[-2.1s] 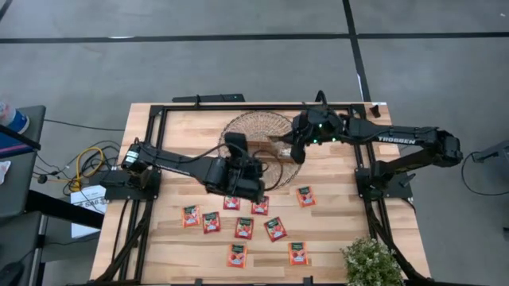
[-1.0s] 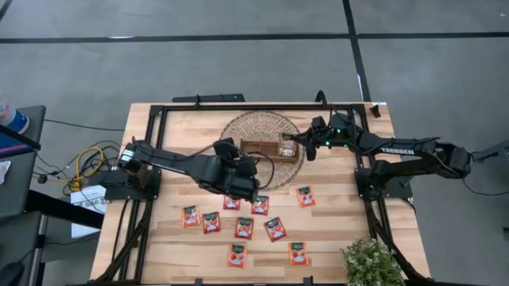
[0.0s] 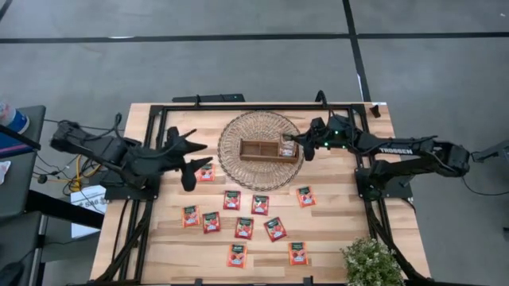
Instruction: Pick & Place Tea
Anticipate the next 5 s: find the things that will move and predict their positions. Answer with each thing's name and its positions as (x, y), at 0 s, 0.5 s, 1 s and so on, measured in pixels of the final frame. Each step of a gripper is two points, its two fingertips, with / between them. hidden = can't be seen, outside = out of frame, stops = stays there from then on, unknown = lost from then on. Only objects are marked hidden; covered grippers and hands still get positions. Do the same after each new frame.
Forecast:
robot's left gripper: (208, 147)/(212, 158) (205, 157)/(208, 166) (207, 164)/(209, 174) (207, 167)/(209, 176) (207, 167)/(209, 176) (207, 167)/(209, 176) (207, 168)/(209, 177) (207, 168)/(209, 178) (207, 169)/(209, 178) (208, 169)/(209, 178) (211, 172)/(212, 182)
robot's right gripper: (291, 138)/(291, 138) (291, 139)/(291, 139) (287, 142)/(287, 142) (291, 140)/(291, 140) (292, 140)/(292, 140) (287, 144)/(287, 144) (287, 145)/(287, 145) (291, 146)/(291, 146) (290, 149)/(293, 145) (292, 142)/(294, 137) (293, 145)/(294, 142)

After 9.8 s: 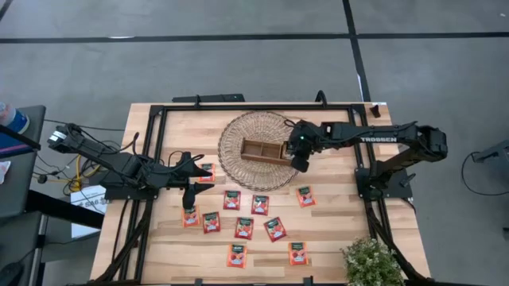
robot's right gripper: (292, 153)/(294, 148) (297, 165)/(299, 160) (310, 205)/(312, 199) (312, 206)/(313, 200) (308, 200)/(308, 186) (307, 199)/(304, 185) (306, 202)/(304, 189) (306, 200)/(305, 198) (309, 193)/(309, 193) (276, 145)/(276, 145) (272, 145)/(272, 145)

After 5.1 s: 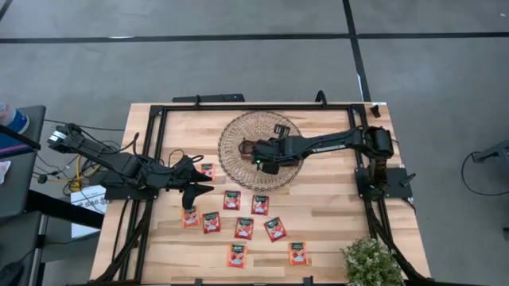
robot's right gripper: (271, 144)/(271, 144) (270, 145)/(270, 145) (271, 145)/(271, 145) (271, 147)/(271, 145) (271, 147)/(272, 144) (270, 150)/(273, 141) (272, 145)/(275, 137) (274, 138)/(277, 131) (294, 197)/(293, 191) (303, 247)/(300, 240) (298, 254)/(296, 247)

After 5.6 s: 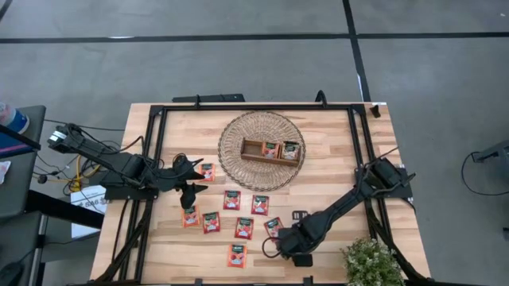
robot's right gripper: (298, 245)/(297, 238) (302, 239)/(302, 232) (302, 237)/(301, 230) (299, 237)/(299, 230) (300, 232)/(300, 232) (310, 211)/(310, 211) (287, 154)/(287, 153) (270, 139)/(270, 139) stops

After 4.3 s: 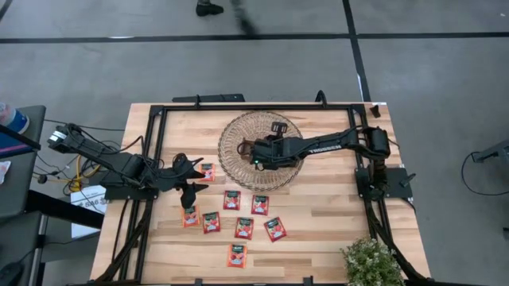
robot's left gripper: (206, 177)/(209, 186) (206, 177)/(209, 186) (207, 176)/(209, 185) (207, 175)/(209, 185) (208, 173)/(209, 183) (197, 175)/(196, 183) (196, 179)/(195, 186) (195, 170)/(193, 179) (205, 178)/(207, 188) (199, 166)/(205, 174) (203, 157)/(206, 166)
robot's right gripper: (270, 138)/(270, 138) (272, 140)/(272, 140) (270, 144)/(270, 144) (269, 146)/(269, 145) (269, 149)/(270, 144) (268, 147)/(270, 140) (273, 157)/(273, 151) (295, 158)/(298, 152) (311, 150)/(314, 145) (312, 158)/(313, 153) (322, 157)/(322, 152)

